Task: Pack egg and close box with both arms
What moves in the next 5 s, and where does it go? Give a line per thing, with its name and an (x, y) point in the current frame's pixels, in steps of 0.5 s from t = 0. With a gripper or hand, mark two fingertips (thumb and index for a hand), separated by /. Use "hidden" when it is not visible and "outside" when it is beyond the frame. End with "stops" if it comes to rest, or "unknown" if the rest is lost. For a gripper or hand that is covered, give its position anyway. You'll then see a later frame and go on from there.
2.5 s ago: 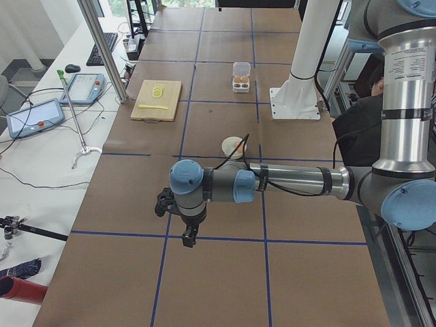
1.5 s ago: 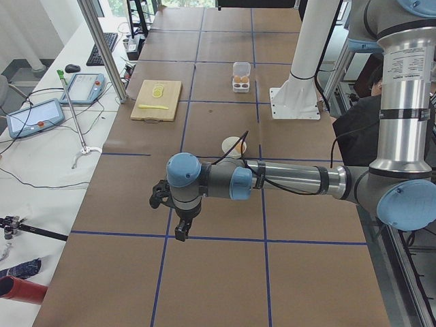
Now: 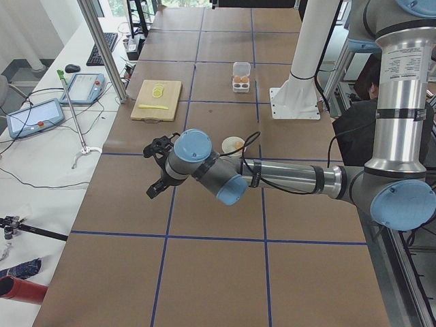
robot's left gripper: (164, 183)/(182, 167) (188, 157)/(203, 143) (205, 148)/(221, 137) (218, 147)/(230, 140) (227, 145)/(238, 138) (228, 148)/(237, 142) (229, 149)/(238, 143) (230, 150)/(239, 144) (229, 153)/(239, 146) stops

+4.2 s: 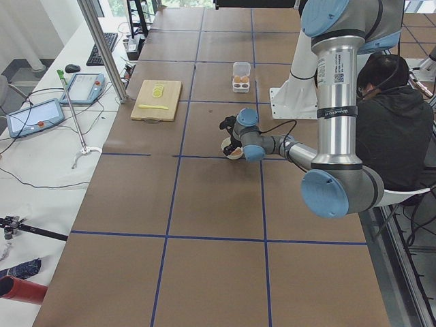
brown egg: (237, 151) (237, 151) (237, 152) (237, 152) (237, 154) (235, 152) (228, 137) (221, 122) (220, 106) (229, 91) (235, 85)
robot's left gripper: (228, 154)/(239, 147) (229, 156)/(239, 148) (228, 155)/(239, 148) (229, 155)/(240, 148) (228, 157)/(240, 150) (228, 156)/(238, 151) (220, 148)/(230, 143) (212, 127)/(222, 122) (211, 106)/(217, 97) (229, 88)/(230, 77) (236, 80)/(236, 70)

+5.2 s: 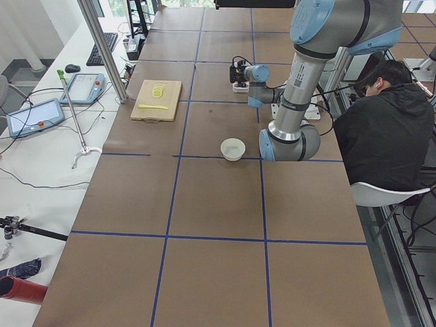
robot's left gripper: (236, 80)/(236, 69) (236, 81)/(236, 71) (235, 82)/(235, 72) (237, 81)/(237, 71) (237, 81)/(237, 71) (237, 82)/(237, 71) (237, 83)/(237, 71) (237, 83)/(237, 70) (237, 83)/(239, 67) (224, 88)/(228, 74) (189, 110)/(199, 99)

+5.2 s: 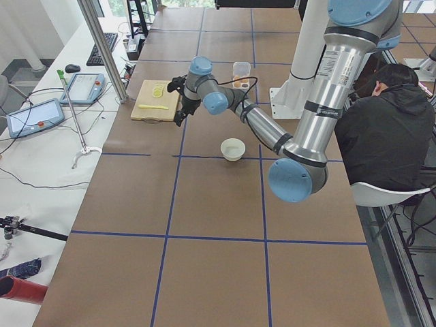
robot's left gripper: (179, 125)/(191, 115) (157, 196)/(171, 180) (180, 239)/(191, 216) (182, 240)/(193, 217) (180, 237)/(192, 215) (181, 237)/(192, 215) (179, 235)/(191, 213) stops
robot's right gripper: (218, 10)/(216, 4) (218, 10)/(217, 4) (218, 10)/(216, 4) (218, 10)/(216, 4) (218, 9)/(216, 3) (222, 16)/(222, 12) (228, 39)/(228, 38) (233, 59)/(233, 59) (239, 69)/(239, 69) (231, 63)/(231, 63) (220, 47)/(220, 47)

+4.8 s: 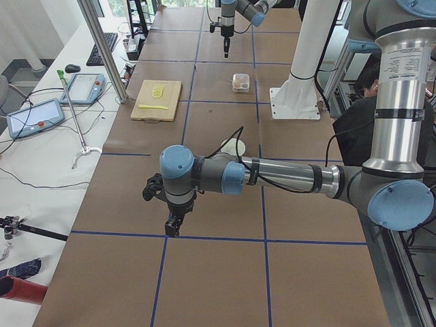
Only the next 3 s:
human hand: outside (378, 87)/(376, 82) (372, 84)/(370, 84) (366, 82)/(363, 85) (360, 80)/(357, 86) outside outside
robot's right gripper: (225, 56)/(225, 56) (214, 34)/(214, 33) (214, 15)/(212, 10) (219, 12)/(218, 5) stops

